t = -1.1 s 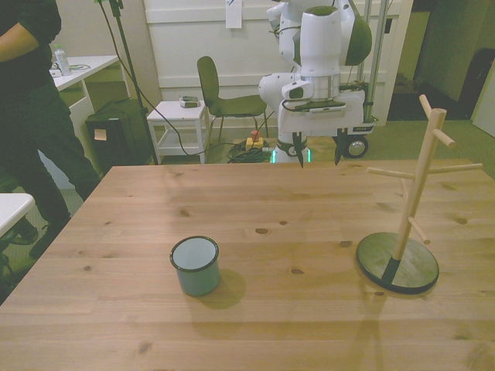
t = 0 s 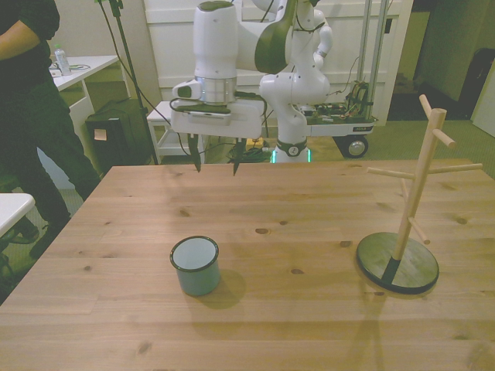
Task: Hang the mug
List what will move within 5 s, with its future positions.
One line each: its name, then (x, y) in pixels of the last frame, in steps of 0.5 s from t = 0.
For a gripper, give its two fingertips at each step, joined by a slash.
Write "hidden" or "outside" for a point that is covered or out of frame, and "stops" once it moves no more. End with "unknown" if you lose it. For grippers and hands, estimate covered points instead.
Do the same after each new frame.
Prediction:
blue enamel mug: (196, 266) (196, 266) (196, 266) (196, 266) (196, 266) (196, 266) (195, 266) (195, 267) (211, 247) (261, 183) (293, 160)
robot gripper: (199, 173)/(234, 175) (148, 186)/(186, 191) (137, 212)/(178, 217) (139, 234)/(182, 239) (142, 254)/(185, 259) (150, 263)/(184, 266) (160, 267)/(177, 269) (172, 274)/(178, 274) (188, 253)/(193, 252) (237, 190)/(244, 189) (269, 167)/(277, 166)

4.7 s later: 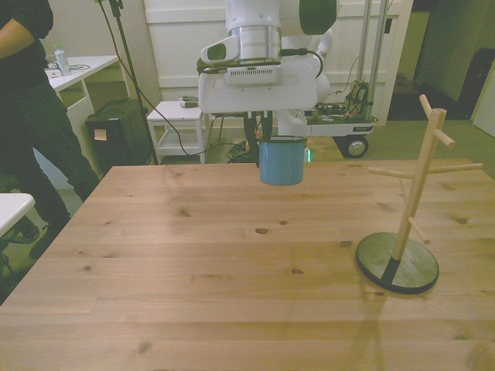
blue enamel mug: (282, 161) (301, 159) (320, 158) (339, 158) (359, 165) (367, 174) (381, 181) (396, 188) (401, 196) (405, 196) (384, 204)
robot gripper: (258, 168)/(265, 167) (277, 166)/(285, 165) (294, 164)/(303, 164) (311, 164)/(320, 164) (331, 172)/(340, 171) (338, 181)/(346, 180) (352, 189)/(359, 188) (367, 196)/(374, 195) (371, 206)/(379, 205) (375, 206)/(383, 205) (364, 203)/(384, 202)

